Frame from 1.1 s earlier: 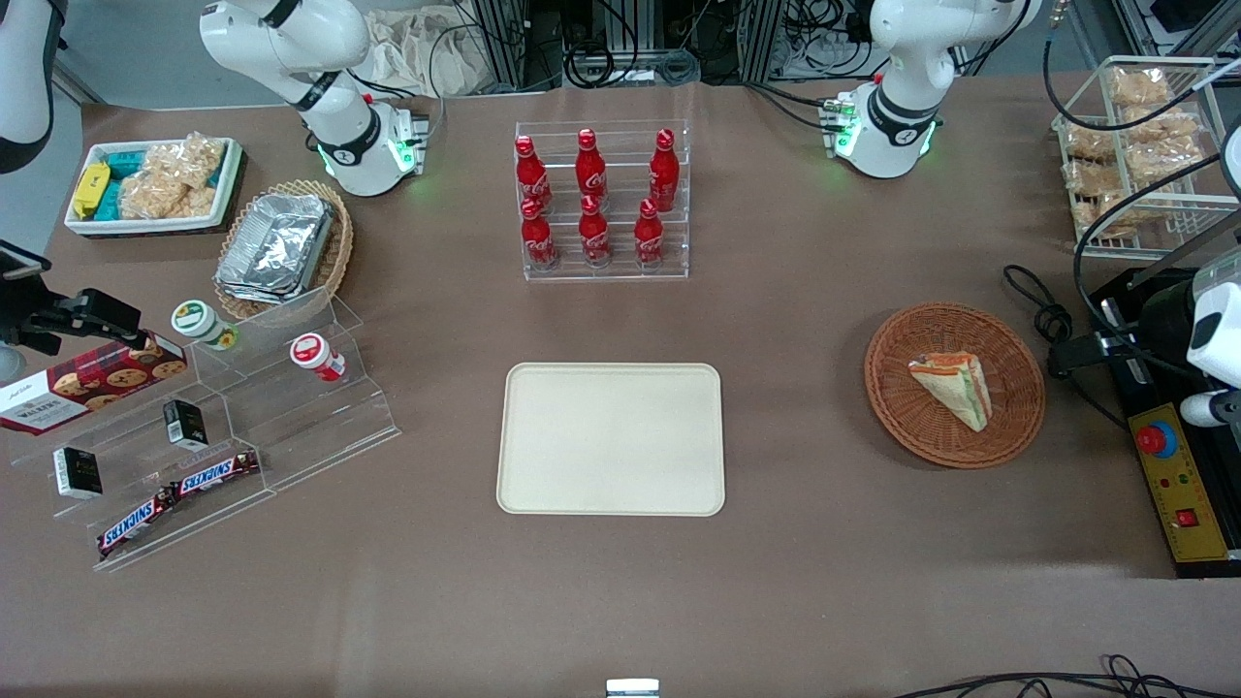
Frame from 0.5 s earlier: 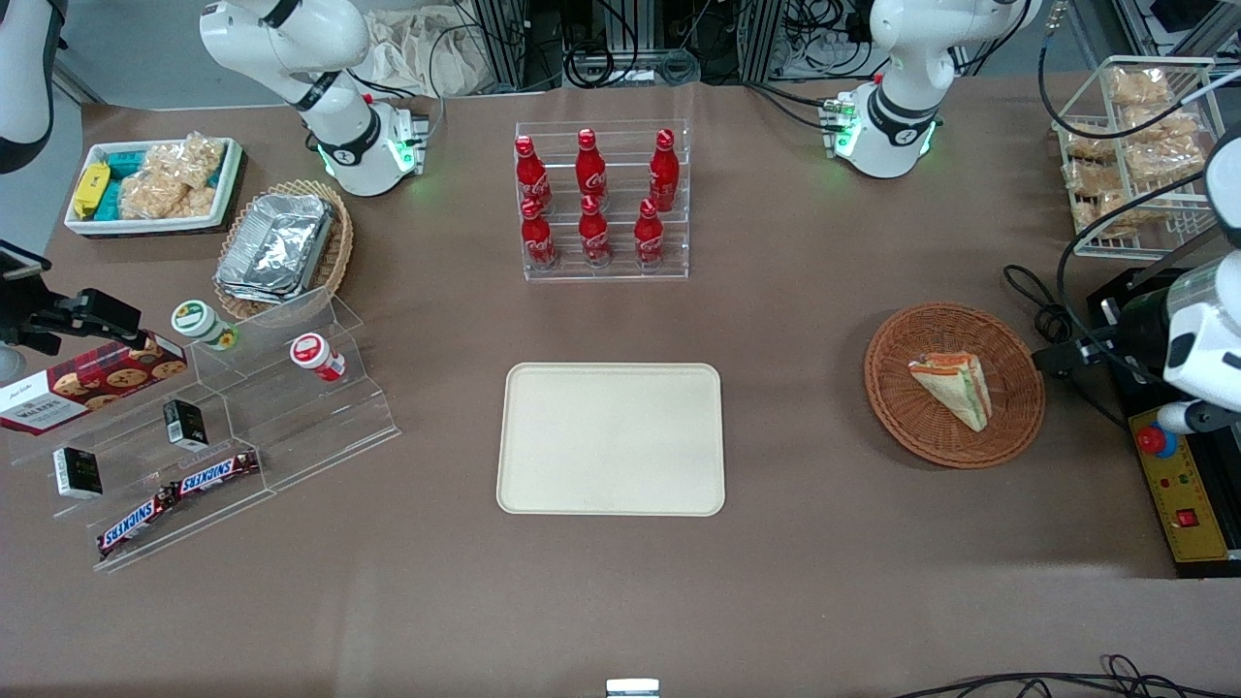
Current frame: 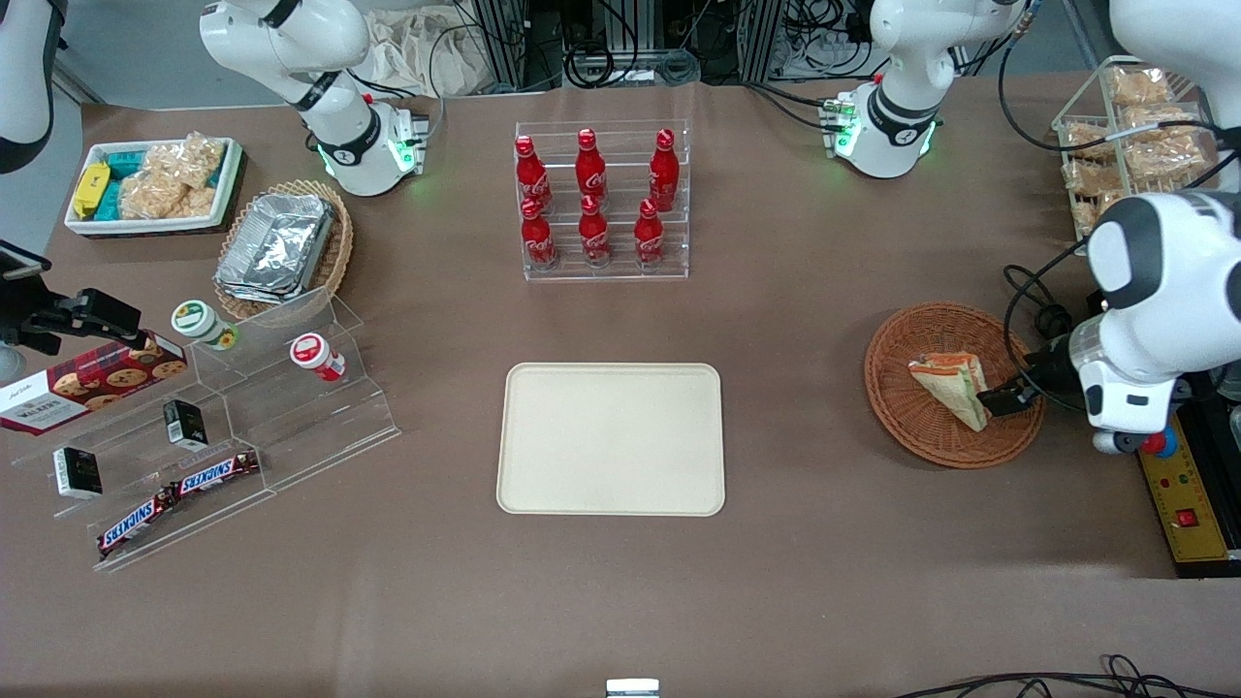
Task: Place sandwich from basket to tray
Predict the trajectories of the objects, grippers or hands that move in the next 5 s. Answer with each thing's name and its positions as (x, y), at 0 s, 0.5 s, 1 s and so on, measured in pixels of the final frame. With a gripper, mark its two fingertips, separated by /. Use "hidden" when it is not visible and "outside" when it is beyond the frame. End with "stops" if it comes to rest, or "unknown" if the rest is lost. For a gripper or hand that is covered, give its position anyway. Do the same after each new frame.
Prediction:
wrapped triangular sandwich: (954, 388) (954, 388) (954, 388) (961, 396) (916, 404) (807, 411) hidden hidden (692, 438) stops
gripper: (993, 409)/(1034, 372) (961, 409)/(992, 373) (948, 403)/(973, 374) (964, 400)/(975, 387) (932, 407)/(940, 401) (767, 411)/(776, 408) (687, 430)/(696, 429) (671, 443)/(708, 441) (798, 426)/(864, 413) (964, 369)/(1033, 349) (1032, 393)/(1097, 376)

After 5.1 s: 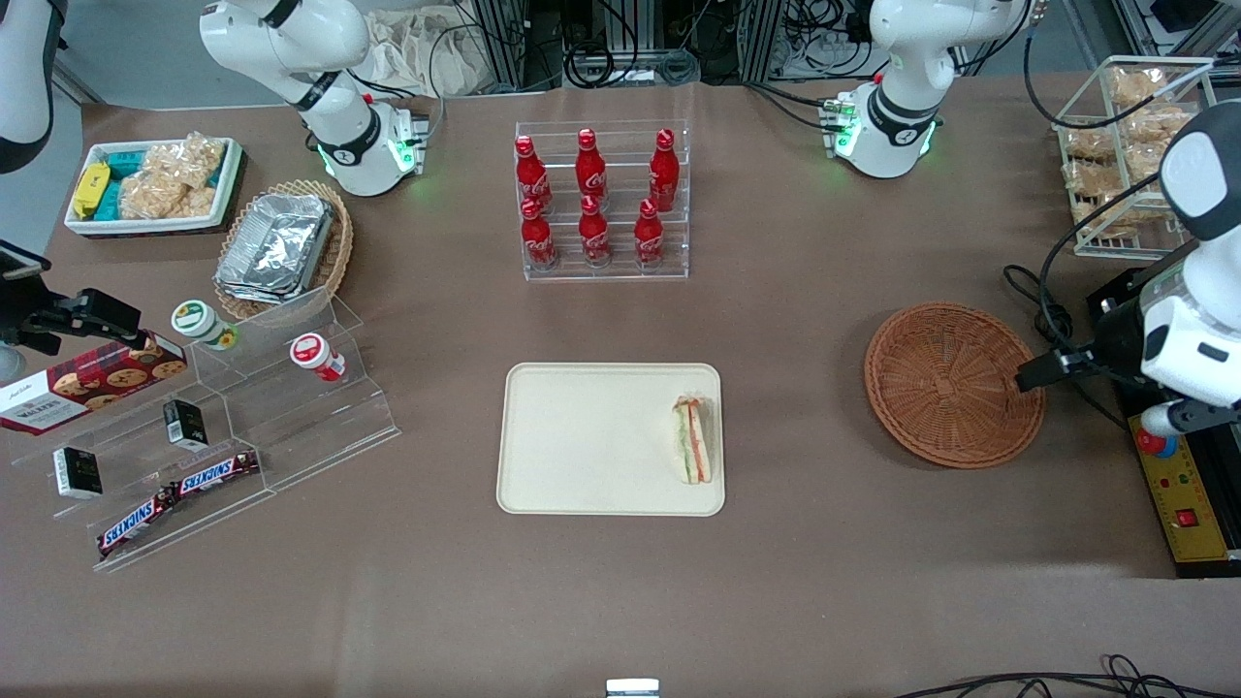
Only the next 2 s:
gripper: (1026, 399)/(1090, 381) (960, 395)/(1022, 372) (979, 381)/(1044, 356) (997, 387)/(1065, 361) (1026, 401)/(1094, 373)

